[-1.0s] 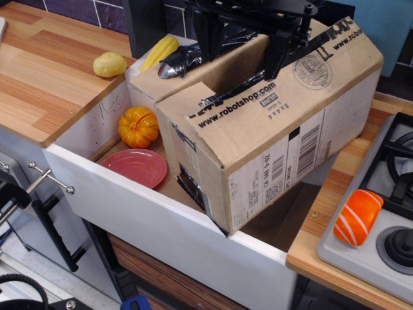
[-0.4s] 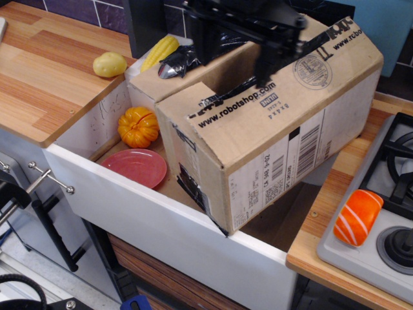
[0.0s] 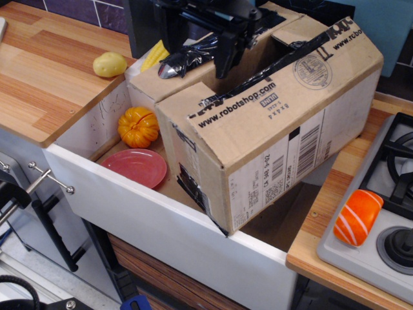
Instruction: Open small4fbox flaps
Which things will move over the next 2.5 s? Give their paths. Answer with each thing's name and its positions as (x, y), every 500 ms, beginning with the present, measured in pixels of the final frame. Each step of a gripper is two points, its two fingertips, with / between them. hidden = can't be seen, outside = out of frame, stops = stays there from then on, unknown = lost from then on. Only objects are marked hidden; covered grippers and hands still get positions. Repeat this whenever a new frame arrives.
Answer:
black robot gripper: (172, 54)/(221, 78) (165, 77)/(214, 95) (176, 89)/(229, 104) (214, 87)/(274, 103) (261, 101)/(332, 117) (282, 125)/(354, 140)

